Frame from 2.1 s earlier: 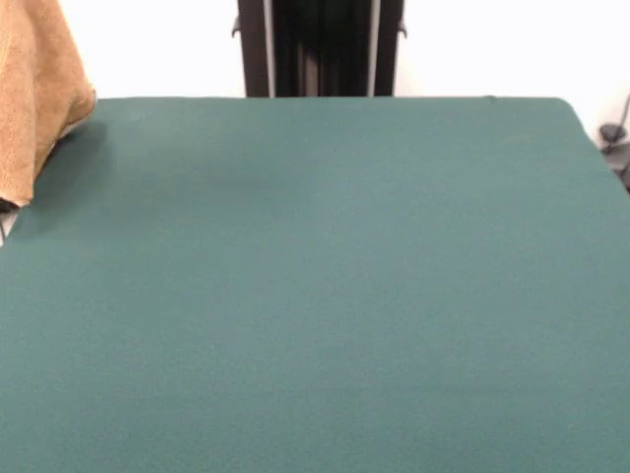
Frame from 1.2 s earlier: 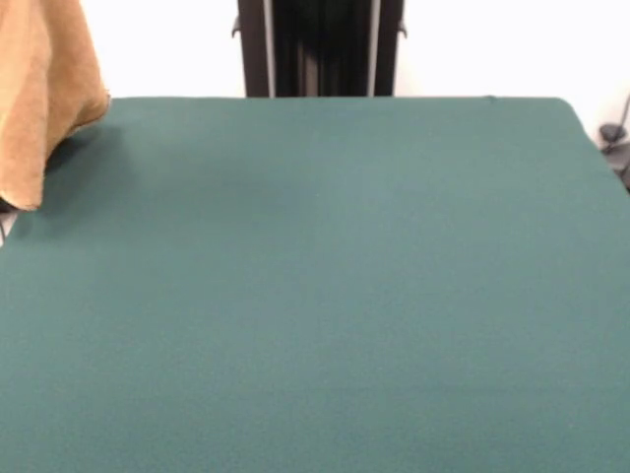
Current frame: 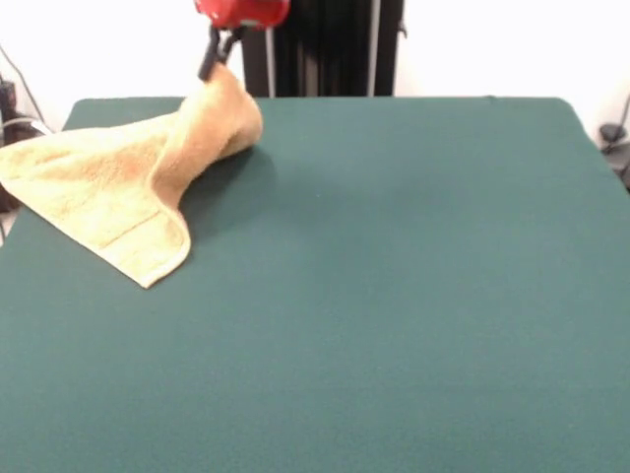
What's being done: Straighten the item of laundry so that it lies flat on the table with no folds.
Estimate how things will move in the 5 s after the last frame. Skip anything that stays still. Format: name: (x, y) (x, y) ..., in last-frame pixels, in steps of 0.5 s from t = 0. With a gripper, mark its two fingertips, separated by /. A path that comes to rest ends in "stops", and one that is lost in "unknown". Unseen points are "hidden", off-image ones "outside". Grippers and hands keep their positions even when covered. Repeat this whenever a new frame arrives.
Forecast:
orange towel: (133, 175) (137, 178) (145, 180) (182, 185) (224, 190) (259, 197) (284, 209) (292, 215) (296, 218) stops
gripper: (206, 72)/(206, 72) (250, 112)/(250, 112) (285, 132)/(285, 132) (333, 148)/(333, 148) (385, 155)/(385, 155) (416, 157)/(416, 157) (444, 170)/(444, 170) (463, 186)/(443, 185) (476, 193)/(454, 190) (442, 170)/(413, 165) (310, 127)/(270, 116)

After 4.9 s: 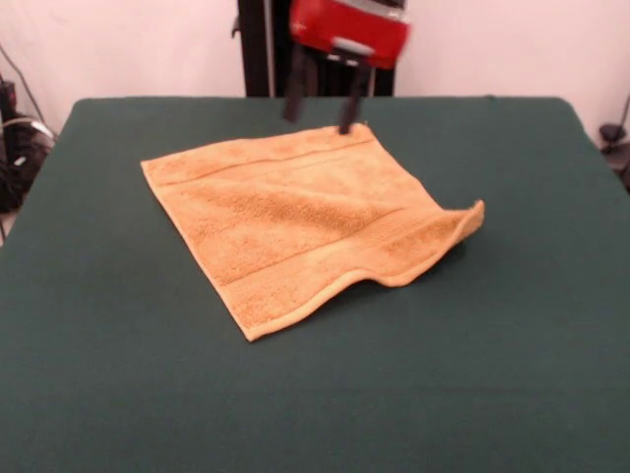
gripper: (336, 130)/(296, 120) (276, 141)/(233, 132) (314, 165)/(270, 163) (323, 182)/(323, 182) (327, 187)/(327, 187) (343, 222)/(343, 222) (365, 245)/(365, 245) (345, 247)/(345, 247) (282, 241)/(282, 241) (253, 268)/(253, 268) (206, 291)/(206, 291)

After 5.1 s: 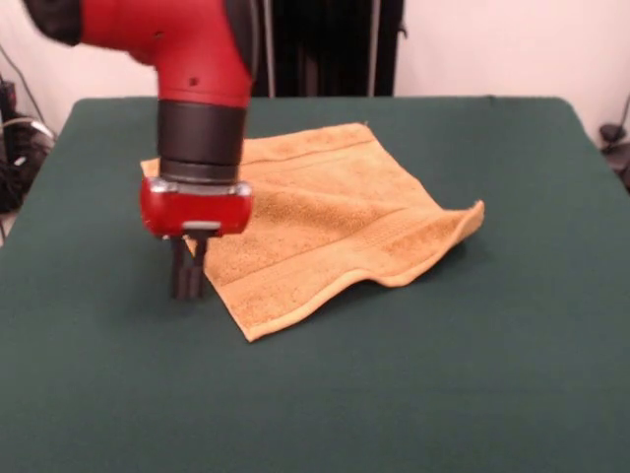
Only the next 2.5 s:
gripper: (194, 294)/(194, 294) (176, 303)/(176, 303) (217, 287)/(217, 287) (242, 265)/(242, 265) (258, 259)/(258, 259) (270, 262)/(270, 262)

